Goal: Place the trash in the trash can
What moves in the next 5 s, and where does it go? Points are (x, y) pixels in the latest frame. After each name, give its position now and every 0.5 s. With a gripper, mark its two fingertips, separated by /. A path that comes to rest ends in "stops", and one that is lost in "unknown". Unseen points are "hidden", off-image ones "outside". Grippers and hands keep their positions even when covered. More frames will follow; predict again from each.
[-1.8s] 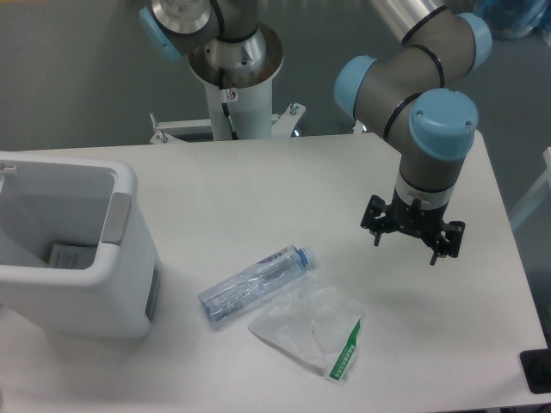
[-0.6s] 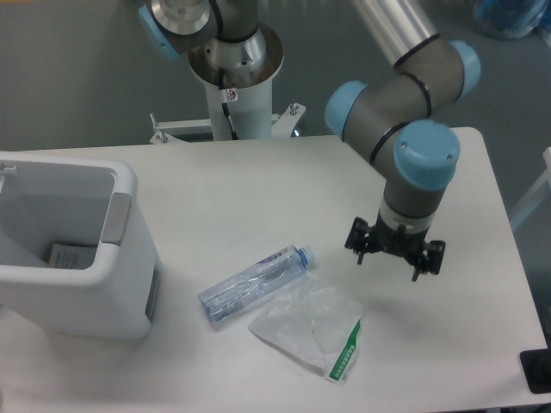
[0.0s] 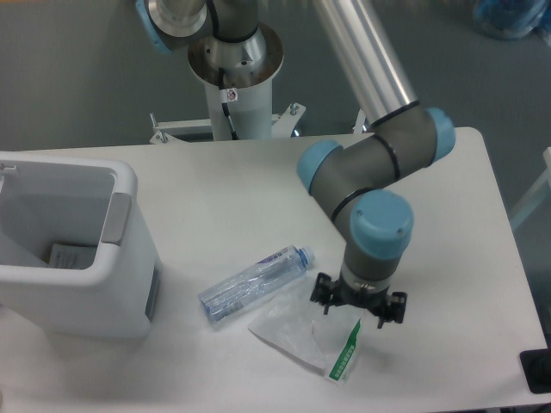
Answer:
white plastic bag with green stripe: (311, 328) (311, 328) (311, 329) (311, 331) (318, 340) (325, 345) (325, 354) (301, 342) (197, 297) (135, 275) (89, 261)
gripper: (386, 319)/(337, 308) (354, 328)/(307, 319) (341, 332)/(295, 323) (316, 332)/(300, 329) (308, 332)/(308, 332) (318, 336)/(318, 336) (328, 356)/(328, 356) (288, 334)/(288, 334) (177, 287)/(177, 287) (65, 244)/(65, 244) (38, 245)/(38, 245)

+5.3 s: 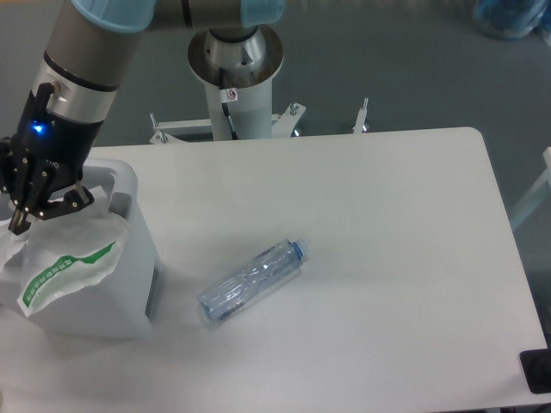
white plastic bag with green stripe: (59, 251) (58, 237) (62, 227) stops
gripper: (36, 236)/(36, 236) (64, 237)/(20, 205) (93, 232)/(35, 195) (252, 265)/(191, 240) (289, 301)/(239, 278) (278, 285)/(236, 262) (258, 301)/(219, 276) (258, 303)/(220, 278) (256, 319)/(217, 297) (257, 323)/(219, 301) (253, 328)/(227, 314)

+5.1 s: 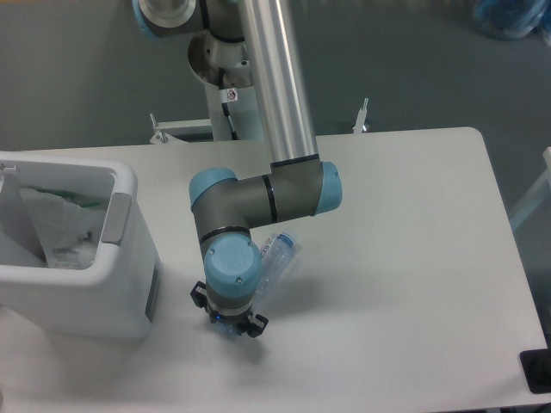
clear plastic bottle: (255, 284) (261, 290) (275, 305) (250, 300) (213, 289) (131, 247) (36, 196) (27, 196) (29, 214) (44, 243) (49, 242)
gripper: (253, 328)/(227, 315) (253, 330)/(229, 317) (274, 351)/(245, 339) (289, 356)/(253, 342) (232, 327)/(189, 304) (103, 260)/(65, 220) outside outside outside (33, 240)/outside (275, 268)/(218, 219)

